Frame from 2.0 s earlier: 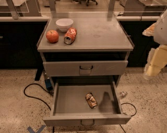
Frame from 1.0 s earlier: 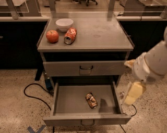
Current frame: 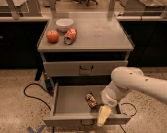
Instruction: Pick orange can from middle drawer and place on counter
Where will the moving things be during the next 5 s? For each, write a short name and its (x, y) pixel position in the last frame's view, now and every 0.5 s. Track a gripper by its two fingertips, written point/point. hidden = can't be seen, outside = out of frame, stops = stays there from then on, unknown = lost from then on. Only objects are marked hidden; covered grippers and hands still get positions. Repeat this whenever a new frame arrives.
robot gripper with yellow fingers: (99, 125)/(101, 93) (99, 125)/(101, 92) (97, 123)/(100, 89) (96, 116)/(99, 83) (94, 109)/(98, 77) (91, 105)/(95, 76) (89, 103)/(93, 76) (87, 108)/(92, 84) (87, 112)/(92, 88) (88, 114)/(94, 91) (89, 115)/(95, 92)

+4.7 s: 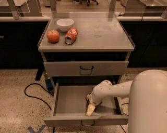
orange-gold patterned can: (92, 101) (92, 101) (92, 101) (92, 101) (91, 101) (90, 102) (92, 102) (96, 105) (97, 106) (98, 100) (100, 86)
robot gripper with yellow fingers: (88, 115)/(94, 91) (89, 115)/(95, 93) (89, 115)/(96, 94) (90, 114)/(96, 96) (90, 112)/(96, 98) (91, 110)/(95, 99) (93, 111)/(98, 100) (98, 116)/(102, 103) (100, 118)/(104, 104) (101, 112)/(104, 98) (104, 97)/(107, 84)

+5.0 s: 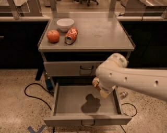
orange-gold patterned can: (100, 86) (103, 73) (104, 69) (103, 57) (105, 41) (107, 30) (107, 34) (108, 39) stops
robot gripper with yellow fingers: (104, 97)/(107, 84) (107, 85)/(110, 73) (107, 82)/(110, 69) (106, 69)/(109, 56) (107, 55)/(111, 41) (109, 45)/(113, 31) (109, 46)/(113, 33) (111, 48)/(113, 35) stops

